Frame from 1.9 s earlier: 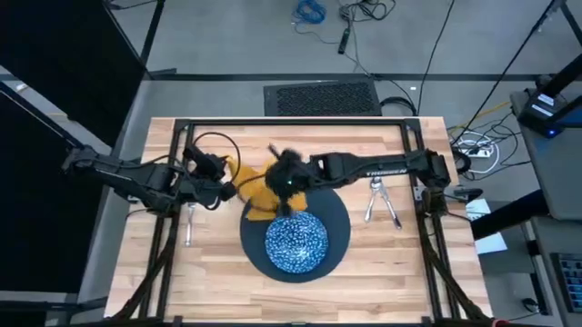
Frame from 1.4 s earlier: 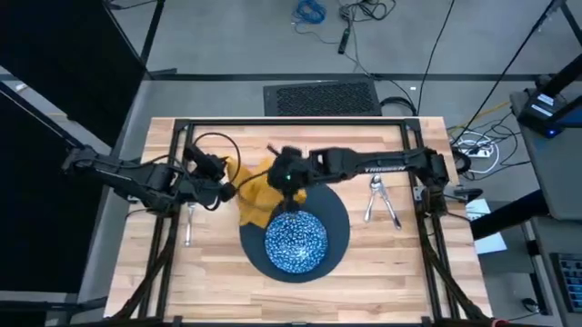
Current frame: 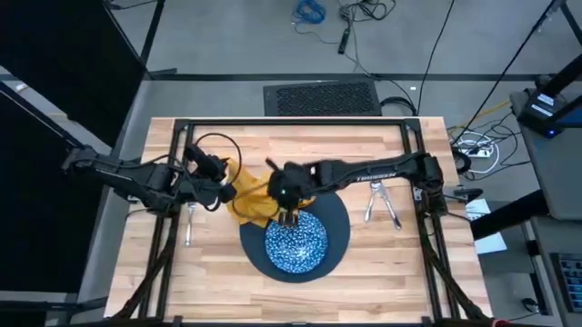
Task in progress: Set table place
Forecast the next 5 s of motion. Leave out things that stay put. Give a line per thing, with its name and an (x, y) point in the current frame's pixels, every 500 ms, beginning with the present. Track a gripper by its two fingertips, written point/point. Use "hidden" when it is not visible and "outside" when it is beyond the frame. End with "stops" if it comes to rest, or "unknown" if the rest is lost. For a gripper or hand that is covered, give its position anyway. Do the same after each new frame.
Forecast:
right gripper: (281, 191)/(282, 180) (282, 195)/(282, 184) (282, 198)/(283, 187) (282, 197)/(283, 186) (283, 196)/(284, 185) (287, 195)/(288, 184) (289, 196)/(290, 184) (289, 200)/(290, 188) (288, 202)/(289, 191) stops

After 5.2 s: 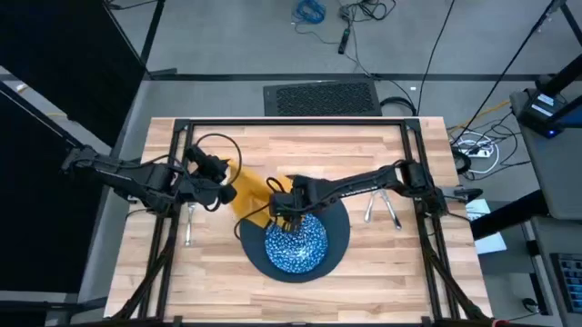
yellow cloth napkin: (269, 193) (269, 193) (269, 193) (272, 191) (275, 189) (283, 190) (290, 191) (291, 206) (288, 213) (286, 201) (288, 194)
left gripper: (229, 161)/(228, 159) (229, 161)/(228, 159) (229, 161)/(228, 159) (234, 158)/(233, 156) (236, 159)/(236, 156) (231, 170)/(231, 167) (227, 182)/(227, 179) (225, 186)/(226, 183) (225, 177)/(226, 174) (229, 158)/(228, 155) (235, 145)/(234, 143)
right gripper: (288, 203)/(290, 195) (287, 201)/(288, 197) (286, 200)/(287, 197) (298, 179)/(299, 176) (311, 161)/(312, 158) (330, 157)/(331, 154) (350, 154)/(351, 151) (353, 152)/(354, 149) (346, 143)/(347, 141) (333, 130)/(335, 127) (323, 126)/(325, 123)

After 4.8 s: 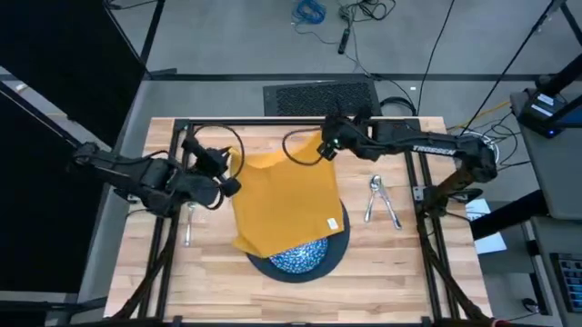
yellow cloth napkin: (284, 196) (294, 192) (297, 190) (300, 188) (299, 189) (299, 189) (299, 188) (299, 187) (297, 185) (293, 182) (291, 181)
left gripper: (232, 149)/(231, 146) (239, 140)/(237, 137) (247, 137)/(245, 135) (256, 135)/(253, 132) (271, 133)/(265, 127) (281, 129)/(272, 123) (286, 126)/(276, 120) (289, 120)/(276, 116) (281, 111)/(269, 111) (272, 101)/(260, 104) (268, 98)/(256, 103)
right gripper: (322, 128)/(324, 125) (325, 123)/(326, 120) (328, 122)/(331, 119) (332, 122)/(335, 118) (334, 125)/(341, 112) (330, 128)/(343, 106) (310, 171)/(317, 157) (307, 203)/(310, 193) (328, 203)/(333, 192) (325, 200)/(331, 190) (322, 198)/(327, 187)

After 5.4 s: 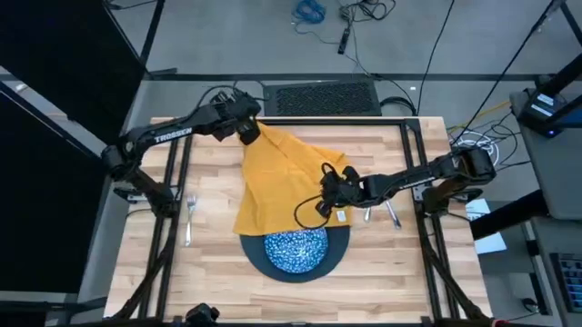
left gripper: (267, 100)/(255, 105) (283, 135)/(276, 129) (302, 163)/(300, 150) (318, 173)/(317, 161) (321, 174)/(320, 162) (320, 176)/(319, 164) (319, 176)/(318, 164) (318, 176)/(318, 165) (319, 176)/(319, 165) stops
right gripper: (325, 197)/(330, 187) (334, 201)/(340, 192) (340, 204)/(346, 195) (343, 204)/(349, 195) stops

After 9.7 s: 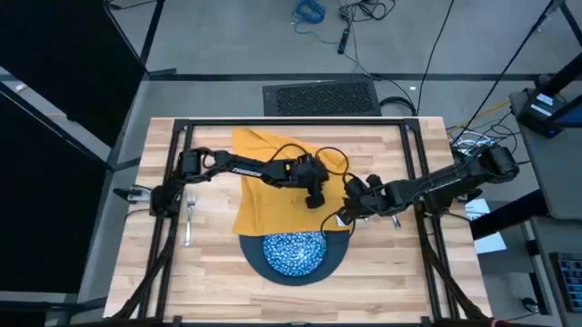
left gripper: (324, 168)/(321, 163) (319, 163)/(316, 160) (312, 157)/(309, 156) (307, 154)/(305, 153) (304, 149)/(301, 148) (296, 133)/(293, 132) (292, 125)/(288, 125) (291, 124)/(287, 124) stops
right gripper: (346, 205)/(352, 196) (346, 205)/(352, 196) (346, 205)/(352, 196) (346, 205)/(352, 196) (345, 207)/(351, 198) (343, 216)/(348, 208) (340, 220)/(345, 212) (338, 220)/(342, 213) (335, 220)/(339, 214) (333, 221)/(336, 216) (331, 223)/(334, 218)

